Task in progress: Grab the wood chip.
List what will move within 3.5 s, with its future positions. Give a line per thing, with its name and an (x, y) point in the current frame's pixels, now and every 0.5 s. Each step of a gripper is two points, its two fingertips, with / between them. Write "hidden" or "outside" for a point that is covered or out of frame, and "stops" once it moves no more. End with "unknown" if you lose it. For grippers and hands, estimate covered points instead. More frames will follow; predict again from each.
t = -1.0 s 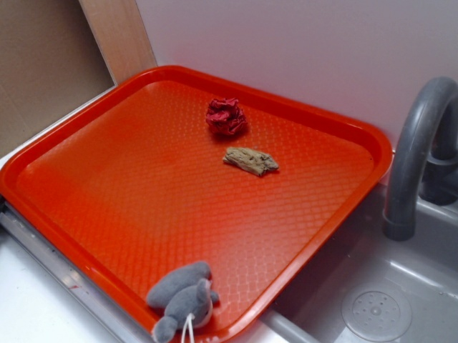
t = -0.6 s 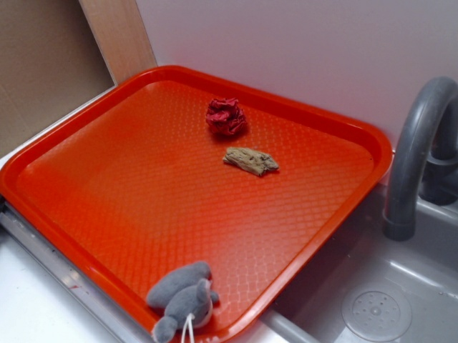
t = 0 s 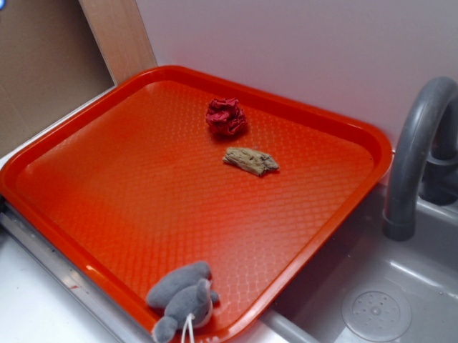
tan wood chip: (250, 161) (250, 161) (250, 161) (250, 161) (250, 161) (215, 127) (179, 93) (150, 66)
robot's right gripper: outside (101, 43)/(76, 76) (199, 92)/(171, 129) (250, 135)/(227, 171) (261, 152)/(239, 182) (258, 162)/(242, 181) (215, 141)/(208, 161) (125, 55)/(132, 68)

